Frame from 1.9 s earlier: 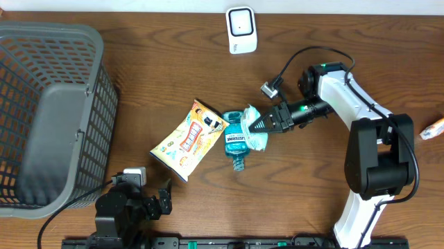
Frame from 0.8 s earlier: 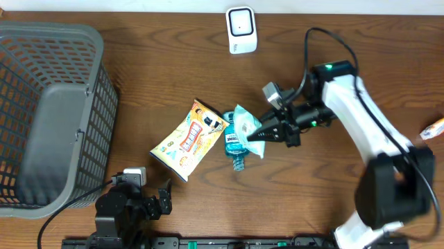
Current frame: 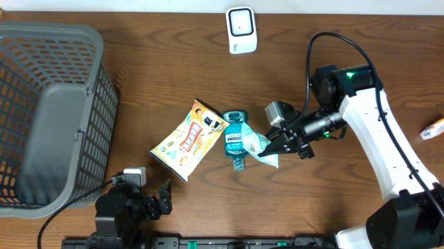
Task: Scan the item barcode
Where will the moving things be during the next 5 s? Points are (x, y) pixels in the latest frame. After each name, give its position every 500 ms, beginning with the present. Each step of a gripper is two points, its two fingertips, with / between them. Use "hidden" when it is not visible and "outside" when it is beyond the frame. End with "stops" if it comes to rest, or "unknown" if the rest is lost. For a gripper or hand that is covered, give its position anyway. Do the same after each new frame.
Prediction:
pale teal wipes packet: (259, 145) (259, 144) (273, 110) (267, 91) (259, 63) (251, 46) (250, 45) (271, 55) (352, 67) hidden (427, 116)
robot's right gripper: (259, 151)/(258, 150) (258, 148)/(257, 147) (269, 108)/(270, 108) (262, 93)/(263, 93) (253, 57)/(254, 56) (250, 38)/(251, 38) (244, 43)/(245, 43) (264, 51)/(265, 51) (365, 68)/(366, 68) (415, 109)/(416, 109) (401, 80)/(428, 103)

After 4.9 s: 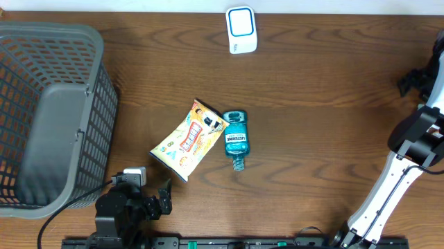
pale teal wipes packet: (427, 115) (423, 122) hidden (422, 124) stops
blue mouthwash bottle: (236, 138) (236, 138) (236, 138) (236, 138) (236, 138) (236, 138) (237, 138) (238, 137) (236, 138) (226, 140) (214, 144)
yellow printed packet: (190, 140) (190, 140) (190, 140) (190, 140) (190, 140) (190, 140) (190, 140) (190, 140) (187, 141) (174, 147) (165, 152)
small orange and white packet: (435, 132) hidden hidden (439, 147) stops
robot's right gripper: (406, 93)/(434, 114) (368, 34)/(403, 54) (343, 38)/(392, 50) (291, 97)/(338, 103) (228, 135)/(260, 129) (212, 140)/(242, 130) (226, 139)/(249, 132) (230, 135)/(247, 130) (228, 136)/(245, 131) (216, 142)/(231, 139) (219, 147)/(225, 145)

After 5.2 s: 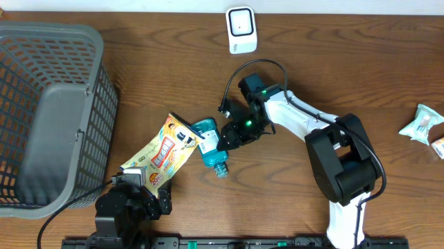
blue mouthwash bottle: (210, 145) (210, 145) (210, 145) (212, 145) (229, 135) (246, 124) (244, 121) (230, 113) stops
robot's right gripper: (219, 149)/(228, 146) (209, 155)/(227, 149) (201, 168)/(226, 154) (206, 162)/(225, 151) (225, 154)/(242, 145) (249, 143)/(264, 132) (250, 144)/(264, 134) (249, 143)/(271, 126) (221, 122)/(251, 111) (210, 106)/(237, 92) (206, 90)/(227, 80)

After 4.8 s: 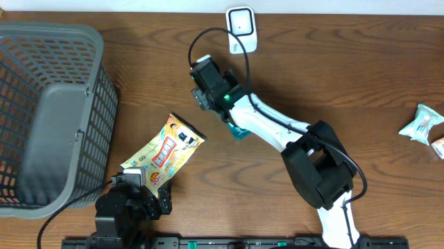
blue mouthwash bottle: (230, 113) (232, 116) (230, 123) (231, 127) (233, 130) (235, 134) (236, 136) (237, 147) stops
robot's right gripper: (203, 90)/(226, 78) (208, 98)/(223, 90) (214, 98)/(220, 95) (209, 101)/(215, 99) (210, 111)/(214, 109) (208, 117)/(211, 115) (209, 116)/(212, 116) (215, 109)/(221, 109) (226, 110)/(239, 106) (202, 146)/(218, 123) (208, 142)/(215, 127)

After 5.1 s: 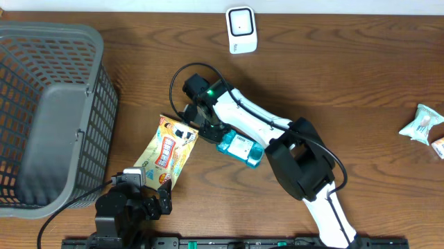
blue mouthwash bottle: (237, 147) (232, 152) (225, 158) (215, 166) (212, 155) (227, 151) (228, 158) stops
robot's right gripper: (212, 141)/(217, 131) (210, 145)/(213, 140) (206, 132)/(209, 130) (200, 142)/(201, 141) (200, 128)/(201, 126) (203, 131)/(204, 129) (214, 133)/(214, 133) (205, 140)/(221, 121) (206, 165)/(219, 138) (211, 168)/(223, 141) (209, 162)/(217, 144)

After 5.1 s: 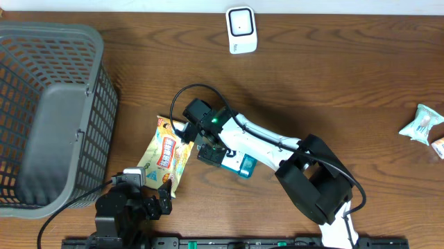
blue mouthwash bottle: (228, 160) (214, 145) (205, 126) (205, 107) (202, 96) (197, 87) (192, 82) hidden hidden (185, 80) (185, 77)
robot's right gripper: (209, 161)/(217, 144) (207, 156)/(215, 139) (189, 126)/(200, 110) (194, 97)/(211, 86) (187, 86)/(205, 77) (183, 73)/(201, 65) (180, 73)/(199, 67) (180, 83)/(211, 75) (180, 91)/(203, 64) (186, 101)/(197, 71) (184, 91)/(196, 60)

